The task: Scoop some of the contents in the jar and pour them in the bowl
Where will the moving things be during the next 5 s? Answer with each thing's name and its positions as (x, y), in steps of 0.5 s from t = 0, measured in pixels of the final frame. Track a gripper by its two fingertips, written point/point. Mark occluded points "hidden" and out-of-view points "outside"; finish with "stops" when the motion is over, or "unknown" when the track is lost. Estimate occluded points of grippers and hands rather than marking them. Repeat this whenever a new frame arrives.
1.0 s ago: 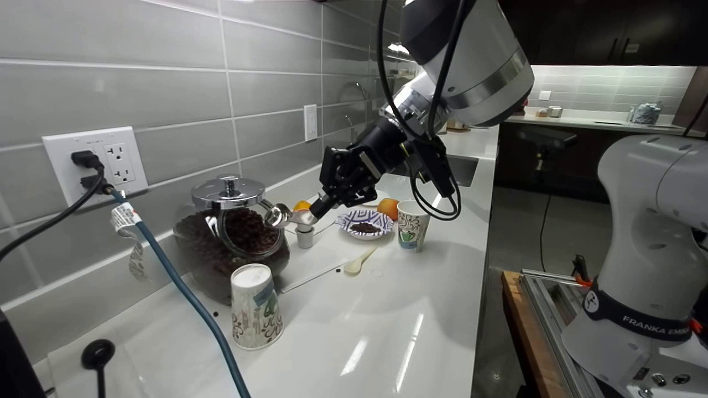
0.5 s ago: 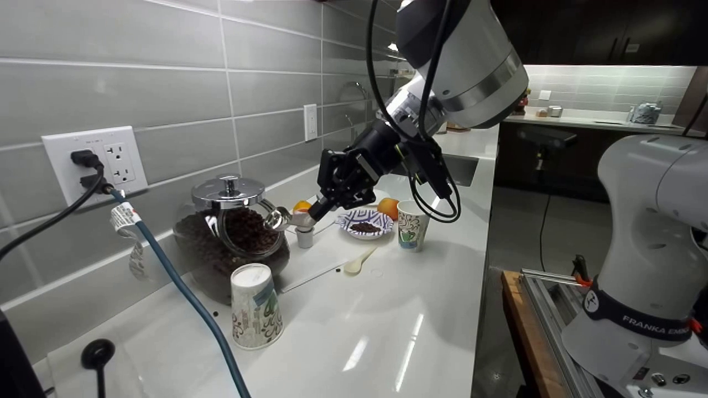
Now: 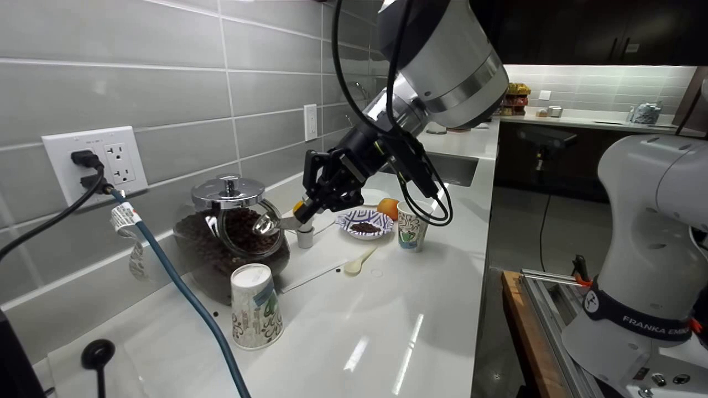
metal scoop: (277, 224) (268, 225) (262, 229) (257, 236) (250, 239) (246, 241) (244, 242) (244, 242) (244, 242) (245, 243) (250, 245)
silver jar lid: (228, 191) (228, 191) (228, 191) (228, 191) (228, 191) (226, 190) (231, 189) (251, 197) (280, 215) (295, 224) (295, 224)
white coffee pod: (304, 220) (304, 220) (304, 220) (304, 220) (304, 220) (304, 220) (304, 220) (310, 222) (337, 234) (353, 241) (354, 241)
gripper: (301, 220)/(300, 220) (288, 219)/(287, 218) (281, 221)/(279, 220) (274, 227)/(273, 227) (262, 232)/(260, 231) (256, 234)/(254, 233) (253, 235)/(252, 234) (252, 237)/(250, 236) (252, 238)/(251, 237) (252, 238)/(250, 238) (260, 242)/(242, 233)

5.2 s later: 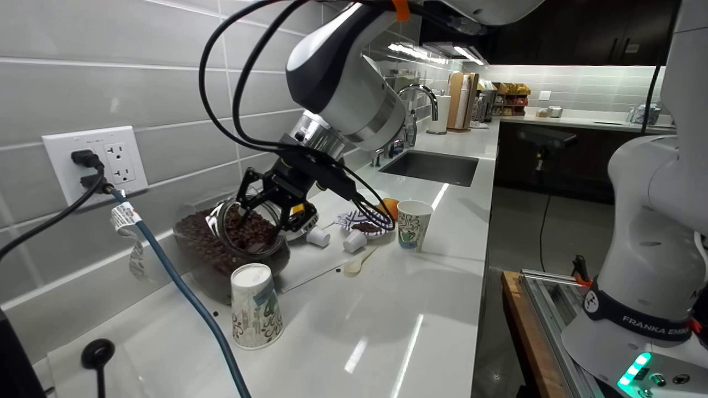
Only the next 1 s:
gripper: (268, 243)/(240, 229) (278, 236)/(244, 221) (314, 235)/(282, 232)

